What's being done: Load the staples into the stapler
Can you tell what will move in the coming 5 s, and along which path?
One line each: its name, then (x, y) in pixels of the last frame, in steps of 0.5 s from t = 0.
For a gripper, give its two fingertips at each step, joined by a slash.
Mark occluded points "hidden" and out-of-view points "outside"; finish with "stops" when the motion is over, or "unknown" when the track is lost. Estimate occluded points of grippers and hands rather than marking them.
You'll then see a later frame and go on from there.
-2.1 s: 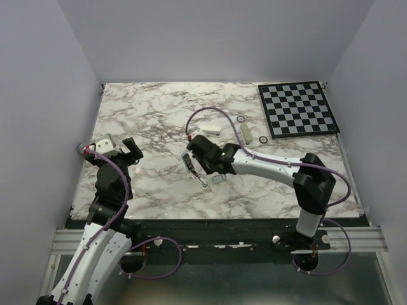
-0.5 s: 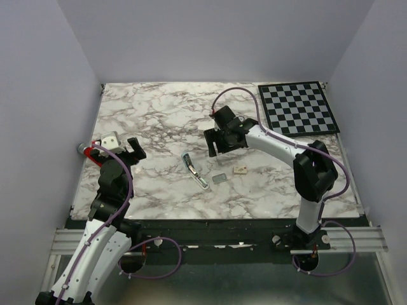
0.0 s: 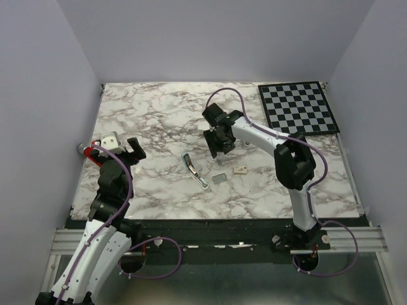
small silver staple strip: (219, 162) (219, 162) (219, 162) (219, 162) (219, 162) (214, 164) (204, 171) (199, 177) stops
robot's right gripper: (214, 157)/(225, 153) (216, 159)/(224, 156) (215, 162)/(221, 159) (216, 162)/(220, 160) (218, 162)/(220, 162) (217, 163)/(219, 162) (201, 168)/(202, 167) (199, 174)/(200, 173) stops

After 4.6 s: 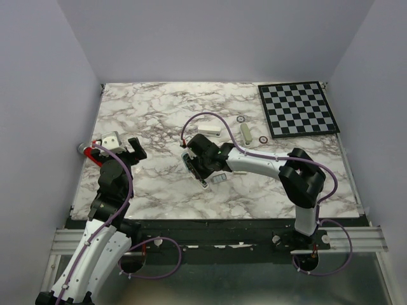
robot's left gripper: (112, 144)/(136, 138) (112, 144)/(136, 138) (112, 144)/(136, 138) (112, 144)/(136, 138) (112, 144)/(136, 138) (112, 144)/(136, 138) (112, 144)/(136, 138) (113, 144)/(137, 138) (150, 145)/(171, 146) (167, 151)/(184, 151) (172, 155)/(188, 155)
robot's right gripper: (197, 177)/(198, 176) (197, 177)/(198, 176) (198, 176)/(199, 175) (198, 176)/(199, 175) (198, 177)/(199, 176) (198, 177)/(199, 176) (198, 179)/(201, 176) (196, 176)/(203, 171) (206, 186)/(216, 177) (202, 187)/(210, 177) (203, 186)/(208, 180)

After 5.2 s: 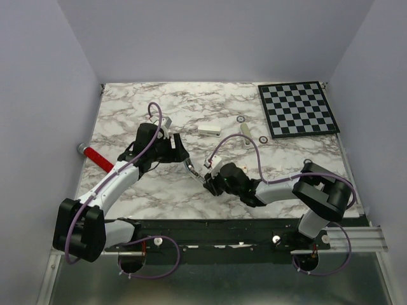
light blue stapler: (195, 170) (195, 170) (195, 170) (197, 173) (198, 175) (199, 176) (199, 177) (199, 177) (199, 177) (199, 177) (198, 160)
robot's left gripper: (174, 154)/(189, 154) (178, 153)/(189, 152) (181, 152)/(187, 152) (189, 155)/(193, 156) (202, 177)/(204, 178) (189, 174)/(197, 175) (148, 154)/(168, 149) (134, 150)/(156, 146) (127, 147)/(150, 143) stops
robot's right gripper: (204, 184)/(207, 181) (204, 183)/(206, 181) (203, 183)/(205, 181) (203, 183)/(205, 181) (203, 183)/(205, 181) (203, 188)/(210, 179) (200, 181)/(210, 170) (199, 184)/(209, 174) (204, 185)/(208, 180) (204, 186)/(208, 181) (203, 167)/(207, 163)

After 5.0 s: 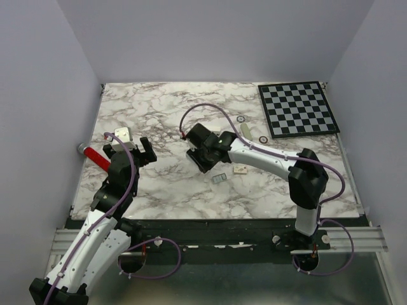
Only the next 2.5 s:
light blue stapler: (198, 160) (231, 135) (234, 138) stops
robot's left gripper: (125, 147)/(149, 142) (125, 147)/(148, 142) (124, 147)/(147, 142) (121, 147)/(144, 141) (111, 140)/(133, 129) (83, 136)/(107, 122)
robot's right gripper: (203, 168)/(207, 164) (236, 138)/(242, 137) (232, 148)/(241, 146) (240, 121)/(259, 120) (302, 115)/(325, 122) (314, 123)/(339, 130)

